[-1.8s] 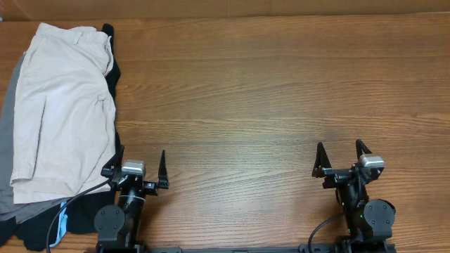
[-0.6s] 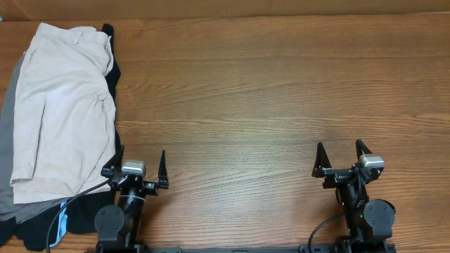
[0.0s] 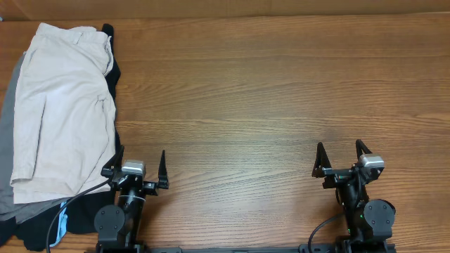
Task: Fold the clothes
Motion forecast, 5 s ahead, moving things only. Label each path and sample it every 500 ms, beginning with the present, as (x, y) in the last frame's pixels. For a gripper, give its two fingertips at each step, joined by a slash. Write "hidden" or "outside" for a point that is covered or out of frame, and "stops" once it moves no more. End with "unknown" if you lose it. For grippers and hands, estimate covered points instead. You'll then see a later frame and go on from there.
robot's left gripper: (124, 147)/(163, 151) (124, 147)/(163, 151) (124, 147)/(163, 151) (124, 147)/(163, 151) (124, 147)/(163, 151) (122, 144)/(161, 148) (123, 141)/(164, 149) (128, 115)/(169, 128) (138, 72)/(174, 82) (141, 70)/(175, 76) (107, 41)/(146, 44)
robot's right gripper: (320, 144)/(356, 141) (320, 144)/(356, 141) (320, 144)/(356, 141) (320, 144)/(356, 141) (320, 144)/(356, 141) (320, 144)/(356, 141) (320, 143)/(357, 137) (334, 136)/(377, 129) (317, 108)/(355, 103) (298, 95)/(329, 96) (294, 92)/(324, 92)

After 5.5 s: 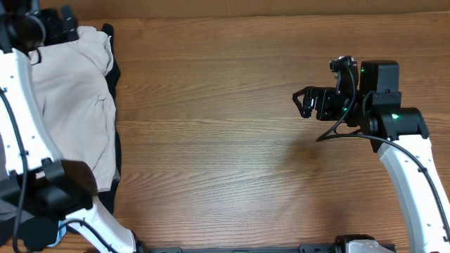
beige shorts: (64, 115) (64, 115) (64, 115) (66, 114) (68, 114) (83, 114) (147, 114) (212, 115) stops
robot's left gripper: (34, 33)/(72, 26) (21, 84)/(41, 75) outside/(24, 89) (18, 108)/(35, 98) (43, 106)/(43, 105) (87, 78)/(87, 78) (217, 67)/(217, 67) (309, 111)/(311, 112) (312, 65)/(329, 76) (207, 9)/(238, 15) (142, 22)/(173, 17)
robot's right gripper: (294, 97)/(324, 98) (294, 101)/(324, 102) (294, 102)/(324, 103) (294, 101)/(324, 101) (294, 99)/(324, 100) (298, 90)/(327, 91) (352, 73)/(383, 86) (373, 80)/(404, 97) (405, 75)/(433, 97) (361, 100)/(386, 117) (276, 146)/(301, 155)

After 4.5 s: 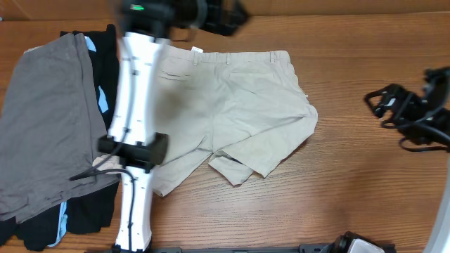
beige shorts: (214, 114) (214, 114) (216, 115) (217, 116) (221, 119) (229, 124) (234, 129) (235, 129) (247, 128) (261, 124) (261, 124)
robot's left gripper: (207, 9)/(238, 15) (142, 22)/(173, 17) (143, 30)/(176, 26) (142, 31)/(176, 28) (155, 32)/(188, 30) (168, 43)/(202, 46) (174, 77)/(204, 79) (175, 74)/(206, 77) (189, 71)/(219, 76) (199, 63)/(228, 70) (183, 64)/(213, 69)
robot's right gripper: (361, 100)/(386, 117) (276, 146)/(301, 155) (267, 152)/(289, 160) (286, 163)/(286, 163) (341, 159)/(341, 159) (346, 131)/(372, 152) (303, 119)/(328, 127) (275, 126)/(298, 133) (306, 114)/(323, 123) (337, 95)/(355, 107) (324, 76)/(352, 90)

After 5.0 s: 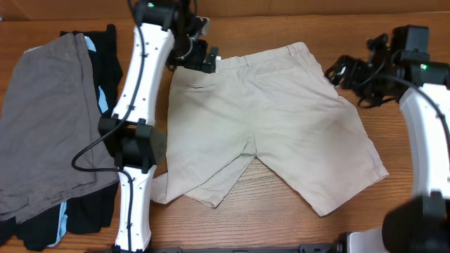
beige shorts: (261, 124) (261, 124) (261, 124) (261, 124) (261, 124) (261, 124) (261, 124) (256, 122) (239, 109) stops
robot's left gripper: (183, 64)/(213, 69) (147, 57)/(182, 57) (146, 55)/(182, 55) (152, 56)/(187, 57) (172, 83)/(204, 88) (162, 97)/(190, 98) (168, 98)/(184, 97) (177, 83)/(178, 83) (156, 42)/(187, 41) (147, 54)/(181, 52) (150, 59)/(184, 56)
robot's right gripper: (324, 76)/(352, 90) (244, 148)/(275, 149) (221, 198)/(248, 183) (219, 185)/(247, 173) (252, 148)/(281, 151) (284, 127)/(310, 134) (283, 123)/(309, 130) (283, 122)/(308, 128) (280, 120)/(304, 126) (259, 133)/(283, 136) (249, 153)/(274, 154)

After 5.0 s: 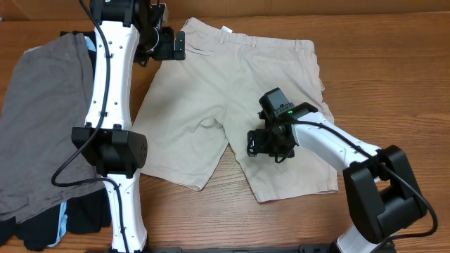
beige shorts: (239, 109) (242, 110) (267, 116) (295, 122) (295, 122) (295, 122) (276, 126) (254, 126) (250, 126) stops
robot's left gripper: (150, 59)/(184, 56) (153, 59)/(187, 57) (158, 54)/(191, 53) (179, 41)/(211, 44) (189, 62)/(214, 64) (195, 72)/(211, 73) (177, 95)/(183, 95) (139, 105)/(154, 102) (114, 69)/(137, 64) (113, 47)/(145, 43) (101, 42)/(137, 37)
robot's right gripper: (249, 153)/(274, 154) (265, 152)/(288, 159) (322, 121)/(337, 138) (358, 101)/(376, 123) (356, 69)/(381, 89) (334, 69)/(361, 86) (325, 71)/(352, 86) (299, 90)/(325, 102) (301, 93)/(325, 106) (283, 103)/(311, 112) (263, 165)/(291, 171)

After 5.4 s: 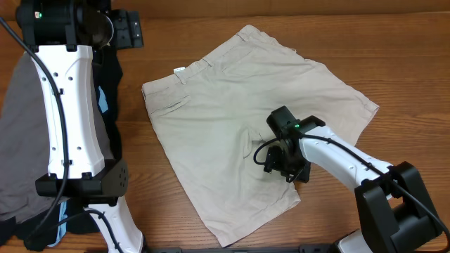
beige shorts: (250, 126) (267, 126) (285, 126) (297, 127) (297, 127) (297, 127) (284, 125) (252, 121) (232, 118) stops
robot's left gripper: (99, 40)/(137, 35) (98, 40)/(138, 34) (106, 42)/(144, 36) (174, 49)/(203, 55) (224, 70)/(244, 82) (224, 78)/(240, 89) (210, 87)/(229, 93) (155, 100)/(176, 97) (144, 100)/(167, 98) (108, 52)/(140, 47) (98, 118)/(127, 108)
robot's right gripper: (271, 171)/(294, 178) (287, 177)/(288, 177) (331, 162)/(332, 162) (357, 139)/(371, 155) (362, 106)/(387, 130) (352, 104)/(377, 125) (352, 104)/(377, 125) (334, 96)/(359, 113) (328, 91)/(354, 108) (351, 103)/(383, 123) (330, 150)/(364, 173)

